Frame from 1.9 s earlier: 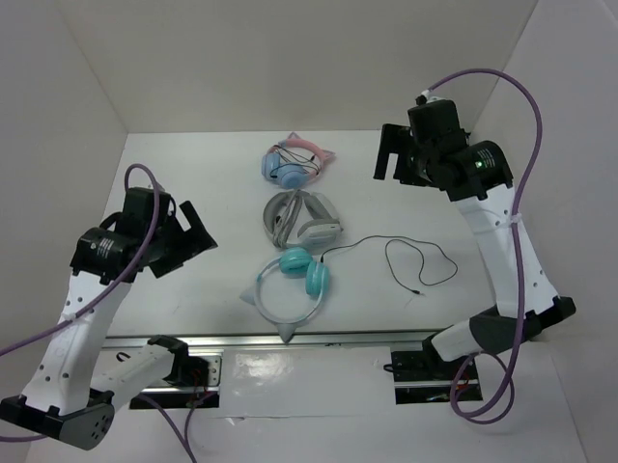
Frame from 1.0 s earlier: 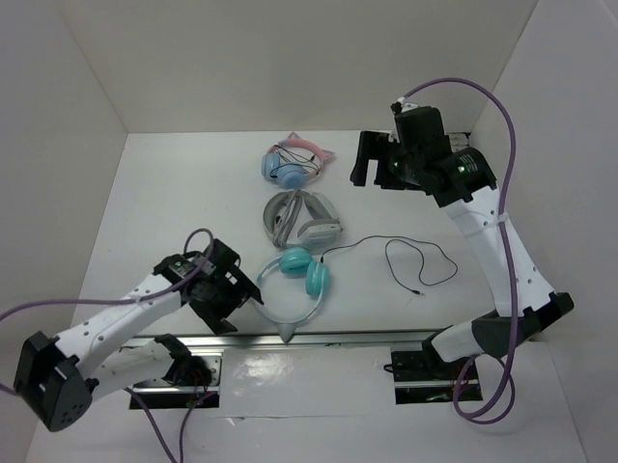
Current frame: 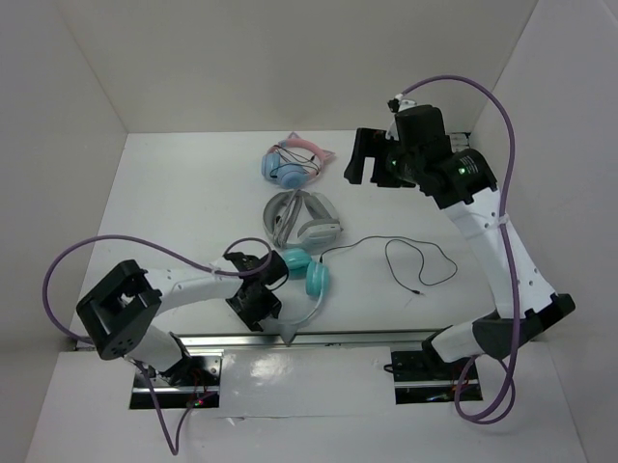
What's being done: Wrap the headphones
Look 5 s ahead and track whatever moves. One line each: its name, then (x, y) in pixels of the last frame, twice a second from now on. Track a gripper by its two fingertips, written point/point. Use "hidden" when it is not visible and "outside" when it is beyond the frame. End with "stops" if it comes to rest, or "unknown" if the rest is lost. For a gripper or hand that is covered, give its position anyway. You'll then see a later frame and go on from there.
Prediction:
teal cat-ear headphones with black cable: (292, 287) (288, 296) (279, 270) (250, 201) (240, 173) (255, 166) (254, 159) (240, 143) (247, 123) (252, 117) (235, 114)
robot's left gripper: (260, 329)/(274, 318) (261, 327)/(265, 325) (243, 299)/(247, 296) (219, 234)/(223, 231) (197, 201)/(200, 198) (225, 200)/(228, 197) (221, 187)/(224, 184) (205, 177)/(208, 174) (221, 155)/(224, 151) (223, 154)/(226, 151) (217, 149)/(220, 145)
robot's right gripper: (347, 174)/(383, 176) (349, 171)/(384, 174) (342, 173)/(373, 169) (335, 181)/(360, 165) (335, 176)/(362, 165) (313, 175)/(338, 166) (343, 155)/(347, 154) (342, 162)/(344, 162) (326, 181)/(329, 180) (319, 174)/(335, 168) (322, 212)/(325, 210)

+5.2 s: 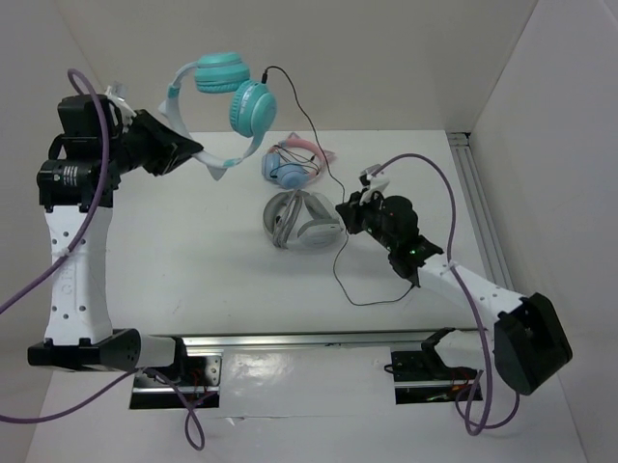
teal cat-ear headphones with black cable: (223, 111) (220, 131) (245, 151) (276, 185) (283, 223) (291, 221) (294, 238) (294, 261) (307, 287) (319, 292) (331, 279)
robot's left gripper: (199, 149)/(201, 146) (196, 166)/(198, 163) (197, 169)/(200, 167) (231, 178)/(235, 178) (243, 194)/(247, 197) (250, 184)/(254, 187) (254, 200)/(257, 203) (250, 221)/(254, 224) (277, 248)/(279, 252) (295, 258)/(297, 262) (296, 240)/(299, 244)
robot's right gripper: (336, 206)/(337, 206) (333, 211)/(333, 211) (302, 218)/(302, 218) (337, 212)/(337, 212) (384, 192)/(384, 192) (358, 197)/(358, 197) (358, 205)/(358, 205) (374, 189)/(374, 189) (381, 174)/(381, 174) (382, 167)/(382, 167) (372, 152)/(372, 152)

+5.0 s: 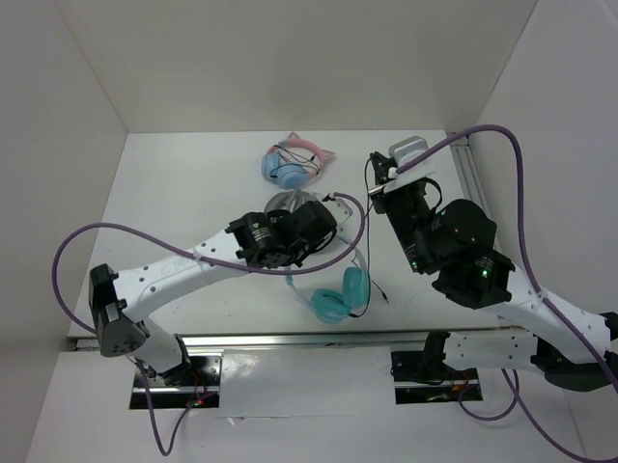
teal cat-ear headphones with black cable: (331, 279) (337, 268) (331, 301) (335, 303) (336, 267) (317, 240) (275, 209) (231, 181) (226, 161) (244, 164) (237, 168)
robot's left gripper: (296, 240)/(299, 244) (306, 233)/(309, 236) (298, 259)/(301, 263) (303, 264)/(306, 267) (296, 236)/(300, 239) (267, 216)/(272, 217) (217, 206)/(222, 207) (178, 199)/(183, 196) (196, 198)/(199, 194) (211, 203)/(214, 199) (207, 209)/(210, 205)
robot's right gripper: (372, 152)/(372, 152) (362, 155)/(362, 155) (386, 144)/(386, 144) (362, 148)/(362, 148) (360, 146)/(360, 146) (361, 145)/(361, 145) (373, 144)/(373, 144) (353, 172)/(353, 172) (318, 238)/(318, 238) (330, 222)/(330, 222) (290, 228)/(290, 228)

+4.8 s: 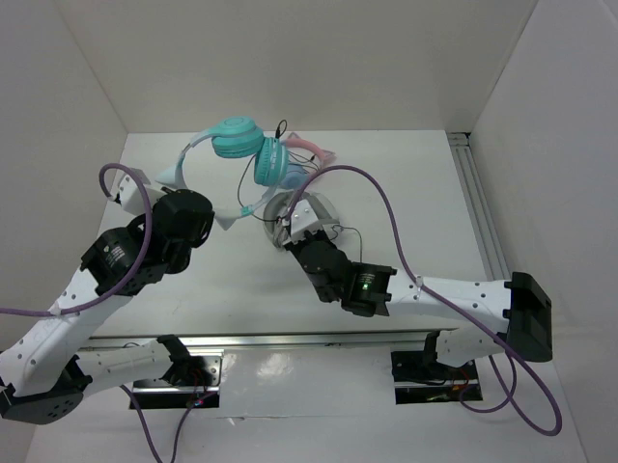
teal cat-ear headphones with black cable: (236, 166) (240, 173) (246, 187) (256, 187) (278, 221) (287, 255) (293, 284) (299, 300) (301, 296) (301, 279) (299, 265)
robot's left gripper: (204, 207)/(207, 203) (205, 209)/(208, 206) (201, 219)/(205, 216) (213, 215)/(217, 212) (228, 230)/(232, 229) (238, 240)/(243, 241) (248, 259)/(252, 261) (261, 273)/(264, 276) (266, 263)/(269, 266) (257, 243)/(261, 246) (254, 238)/(258, 240)
robot's right gripper: (302, 225)/(302, 225) (290, 233)/(290, 233) (288, 231)/(288, 231) (269, 240)/(269, 240) (279, 231)/(279, 231) (307, 216)/(307, 216) (331, 193)/(331, 193) (332, 182)/(332, 182) (320, 195)/(320, 195) (303, 222)/(303, 222) (277, 226)/(278, 225)

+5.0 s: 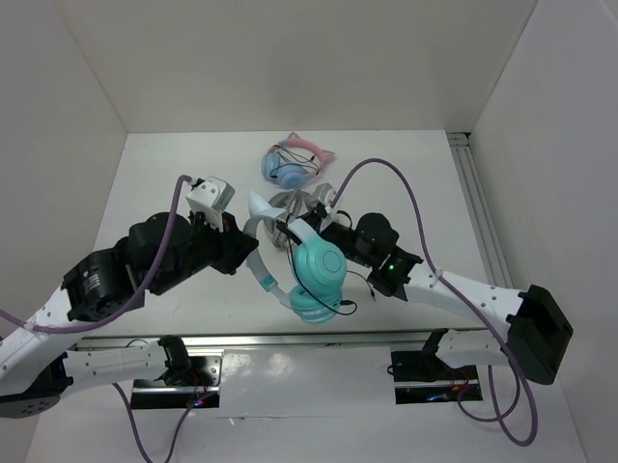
teal cat-ear headphones with black cable: (298, 264) (295, 251) (276, 223) (253, 189) (238, 163) (233, 171) (251, 213) (268, 262) (282, 273) (280, 280) (275, 274)
robot's left gripper: (254, 238)/(258, 240) (248, 231)/(252, 232) (225, 216)/(229, 216) (199, 194)/(204, 193) (181, 181)/(186, 179) (172, 184)/(177, 182) (197, 209)/(202, 210) (227, 247)/(231, 249) (229, 248)/(234, 251) (233, 253)/(237, 255) (227, 246)/(231, 249)
robot's right gripper: (276, 226)/(277, 224) (267, 228)/(268, 226) (262, 243)/(263, 241) (266, 264)/(267, 264) (266, 287)/(266, 287) (254, 317)/(254, 317) (268, 264)/(268, 264) (291, 230)/(291, 230) (315, 198)/(315, 198) (309, 196)/(309, 196) (300, 218)/(300, 218)

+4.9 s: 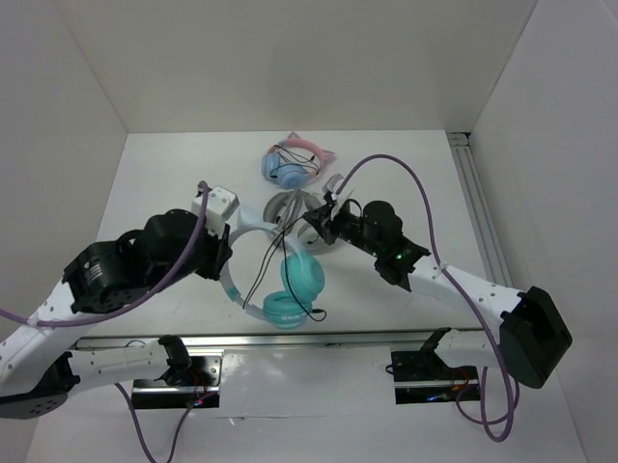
teal cat-ear headphones with black cable: (275, 276) (276, 258) (279, 247) (278, 243) (265, 233) (261, 227) (264, 232) (271, 242) (279, 259) (285, 274) (283, 288)
robot's left gripper: (227, 248)/(232, 251) (231, 241)/(235, 243) (230, 229)/(235, 230) (227, 228)/(232, 229) (217, 227)/(221, 227) (210, 227)/(215, 227) (215, 230)/(219, 228) (218, 240)/(223, 239) (230, 260)/(235, 260) (244, 265)/(248, 265) (236, 279)/(240, 280)
robot's right gripper: (303, 214)/(304, 214) (288, 234)/(288, 234) (277, 249)/(278, 248) (276, 256)/(279, 252) (277, 261)/(278, 259) (267, 288)/(268, 287) (250, 309)/(251, 307) (252, 299)/(253, 297) (255, 295)/(256, 293) (256, 299)/(257, 296) (257, 299)/(263, 284)

